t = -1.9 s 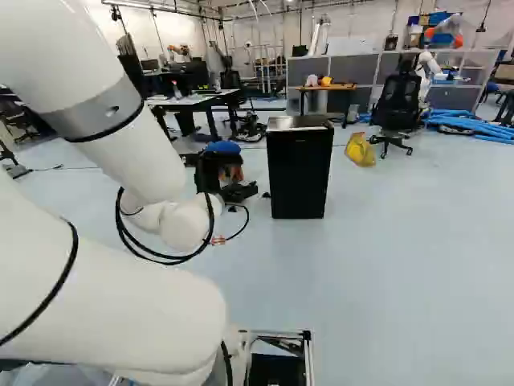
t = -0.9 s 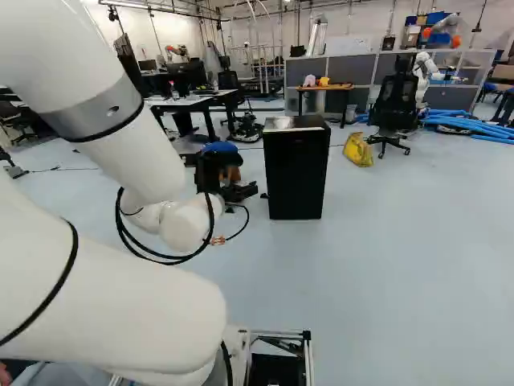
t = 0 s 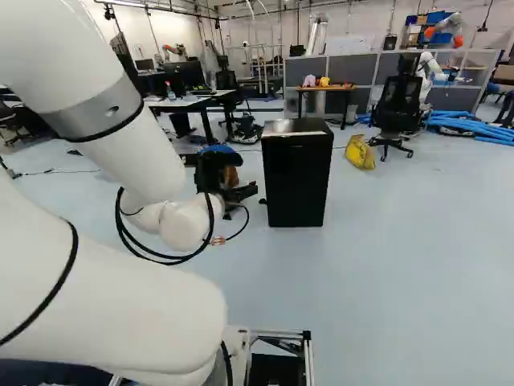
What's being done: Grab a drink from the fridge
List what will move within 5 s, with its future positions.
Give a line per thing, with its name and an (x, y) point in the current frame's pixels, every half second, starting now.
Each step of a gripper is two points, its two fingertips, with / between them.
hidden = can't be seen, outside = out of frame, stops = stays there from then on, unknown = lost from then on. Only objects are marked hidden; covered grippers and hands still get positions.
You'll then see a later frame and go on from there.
black mini fridge door: (296, 180) (298, 187) (300, 194) (301, 201) (300, 207) (296, 212) (293, 216) (291, 220) stops

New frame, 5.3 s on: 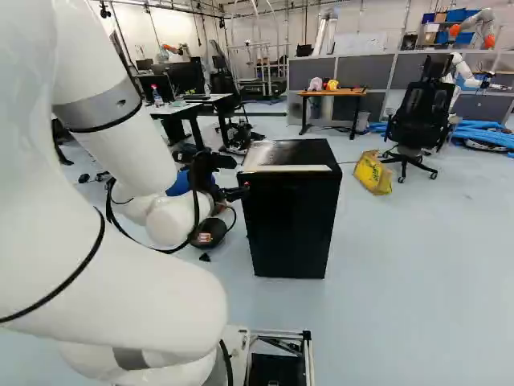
black gripper with orange fingertips: (210, 179)/(248, 184) (210, 179)/(246, 186) (212, 179)/(246, 186) (215, 179)/(246, 185) (220, 182)/(248, 187) (224, 181)/(248, 189) (228, 181)/(249, 190) (230, 178)/(251, 189) (233, 176)/(253, 188) (236, 175)/(255, 187) (240, 173)/(258, 186)

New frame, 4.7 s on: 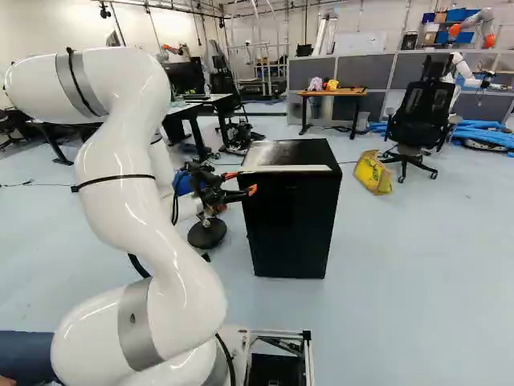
black mini fridge door: (289, 223) (289, 223) (289, 223) (289, 226) (289, 229) (289, 233) (289, 235) (290, 237) (292, 241) (296, 248) (300, 253)
black gripper with orange fingertips: (239, 174)/(256, 187) (241, 172)/(259, 186) (241, 172)/(259, 187) (241, 177)/(259, 191) (241, 180)/(259, 194) (241, 183)/(259, 198) (244, 187)/(261, 204) (247, 191)/(264, 211) (255, 199)/(266, 223) (263, 209)/(270, 237) (274, 220)/(271, 257)

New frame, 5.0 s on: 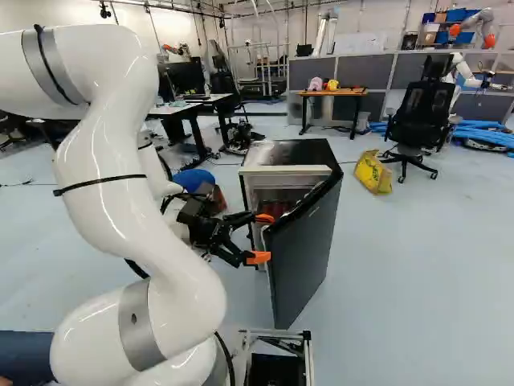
black mini fridge door: (300, 253) (305, 256) (310, 259) (314, 262) (320, 264) (328, 267) (338, 268) (350, 268) (360, 267) (371, 265) (373, 265)
black gripper with orange fingertips: (274, 220)/(271, 257) (284, 225)/(272, 264) (294, 228)/(277, 269) (305, 231)/(283, 271) (318, 234)/(290, 271) (331, 235)/(299, 269) (346, 234)/(312, 266) (363, 231)/(326, 263) (377, 227)/(341, 259) (389, 223)/(357, 255) (389, 217)/(365, 252)

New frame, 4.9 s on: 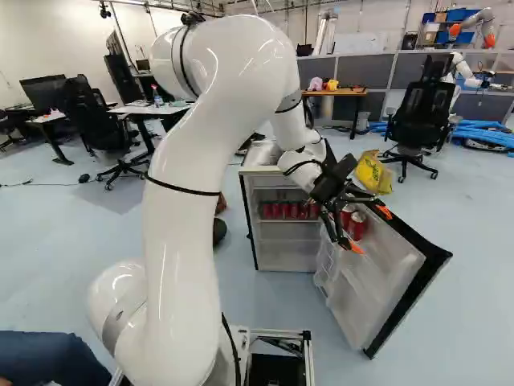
black gripper with orange fingertips: (391, 219)/(364, 253) (382, 208)/(370, 247) (366, 199)/(370, 236) (343, 192)/(357, 227) (319, 185)/(344, 217) (296, 180)/(328, 202) (280, 179)/(314, 193) (266, 188)/(301, 198) (252, 197)/(288, 203) (250, 204)/(286, 209) (250, 211)/(287, 216)

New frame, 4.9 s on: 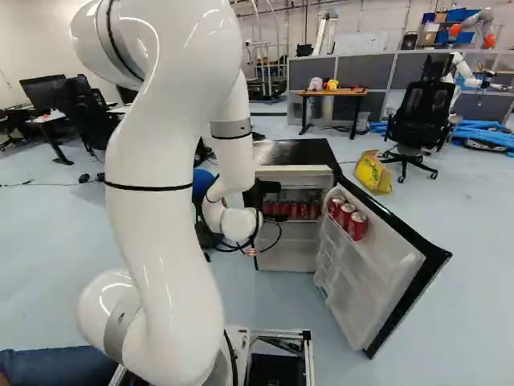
black gripper with orange fingertips: (250, 210)/(287, 215) (252, 215)/(288, 220) (255, 219)/(289, 224) (257, 223)/(290, 227) (259, 226)/(291, 230) (260, 225)/(292, 229) (260, 223)/(292, 227) (261, 221)/(292, 224) (259, 218)/(290, 221) (259, 215)/(289, 218) (260, 213)/(290, 216)

